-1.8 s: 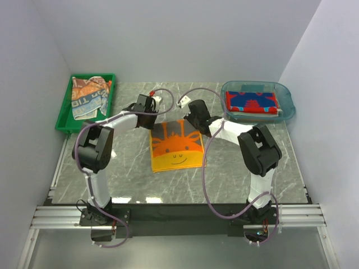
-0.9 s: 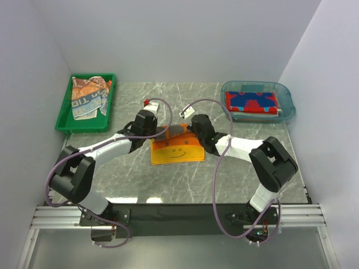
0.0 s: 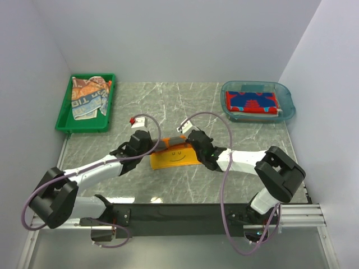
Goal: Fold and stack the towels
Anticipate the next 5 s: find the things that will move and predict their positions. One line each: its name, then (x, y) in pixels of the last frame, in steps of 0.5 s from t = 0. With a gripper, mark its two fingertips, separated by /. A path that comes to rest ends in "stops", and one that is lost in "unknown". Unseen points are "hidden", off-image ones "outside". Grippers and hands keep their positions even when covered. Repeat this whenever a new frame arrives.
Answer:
robot's left gripper: (151, 143)/(151, 143) (142, 159)/(145, 158) (136, 161)/(151, 156) (145, 167)/(157, 154) (150, 165)/(160, 151) (146, 162)/(155, 150) (144, 155)/(153, 145) (146, 154)/(150, 150) stops
robot's right gripper: (202, 133)/(202, 133) (205, 149)/(208, 146) (196, 149)/(213, 141) (196, 137)/(207, 143) (191, 139)/(199, 147) (192, 145)/(199, 153) (191, 144)/(197, 151) (188, 148)/(195, 155) (188, 148)/(193, 155) (187, 148)/(193, 155) (189, 151)/(192, 155)

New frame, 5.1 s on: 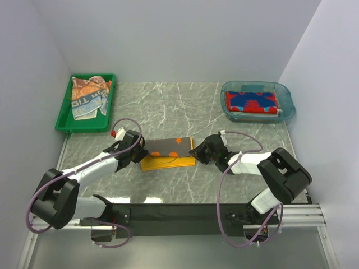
grey, orange and yellow giraffe towel: (168, 154) (168, 154) (168, 155) (167, 156) (167, 157) (164, 159) (162, 160) stops
robot's left gripper: (145, 154)/(148, 152) (144, 151)/(144, 151) (142, 145)/(142, 145) (145, 164)/(145, 164) (144, 169)/(146, 167) (135, 166)/(145, 156) (142, 145)/(151, 136) (140, 154)/(146, 145) (140, 151)/(147, 144) (141, 167)/(143, 164) (141, 161)/(154, 152)
robot's right gripper: (190, 152)/(192, 154) (191, 148)/(191, 148) (191, 144)/(191, 144) (194, 157)/(194, 157) (194, 160)/(196, 162) (191, 142)/(201, 149) (170, 128)/(178, 134) (170, 137)/(176, 143) (176, 132)/(183, 136) (177, 156)/(183, 160) (186, 140)/(199, 143)

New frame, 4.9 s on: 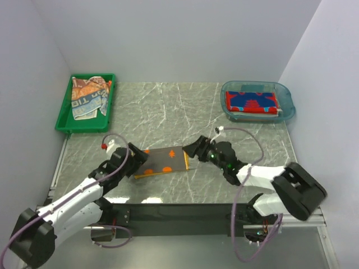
grey, orange and yellow giraffe towel: (160, 161) (160, 161) (161, 161) (161, 161) (161, 160) (162, 160) (164, 157) (178, 133) (211, 101) (233, 90) (239, 91)
robot's left gripper: (137, 166)/(148, 155) (175, 159)/(189, 160) (188, 165)/(192, 166) (184, 166)/(184, 166) (182, 162)/(182, 162) (185, 164)/(185, 164) (182, 162)/(189, 163) (151, 132)/(170, 129) (112, 132)/(131, 125) (115, 134)/(134, 129) (116, 137)/(134, 131)
robot's right gripper: (183, 147)/(193, 150) (213, 141)/(229, 147) (217, 149)/(232, 155) (198, 154)/(210, 161) (181, 151)/(190, 160) (173, 152)/(180, 162) (179, 158)/(179, 158) (192, 124)/(192, 124) (224, 91)/(224, 91) (250, 83)/(250, 83) (251, 86)/(251, 86)

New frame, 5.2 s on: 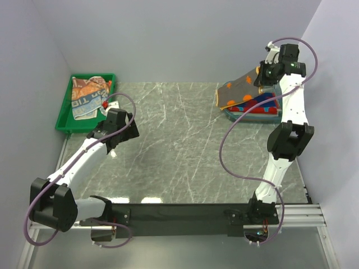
grey, orange and yellow giraffe towel: (240, 91) (246, 87) (249, 99) (254, 99) (256, 99) (256, 99) (256, 99) (256, 99) (256, 99) (255, 99) (252, 99)
robot's right gripper: (255, 84)/(255, 84) (261, 81)/(261, 81) (262, 97)/(262, 97) (270, 95)/(273, 95) (261, 97)/(275, 98) (228, 93)/(237, 92) (231, 99)/(238, 98) (232, 104)/(237, 102) (236, 102)/(236, 102) (236, 98)/(236, 98) (228, 101)/(234, 99)

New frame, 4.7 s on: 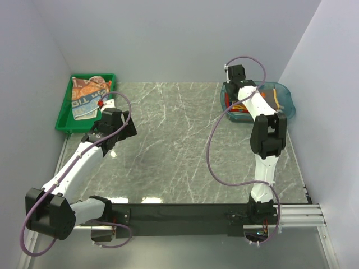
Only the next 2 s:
robot's left gripper: (114, 135)/(133, 129) (114, 135)/(133, 129) (113, 134)/(131, 127) (93, 130)/(112, 120) (80, 148)/(97, 138)
robot's right gripper: (234, 99)/(234, 99) (224, 103)/(233, 101) (221, 108)/(228, 108) (245, 109)/(265, 113) (258, 141)/(277, 145)

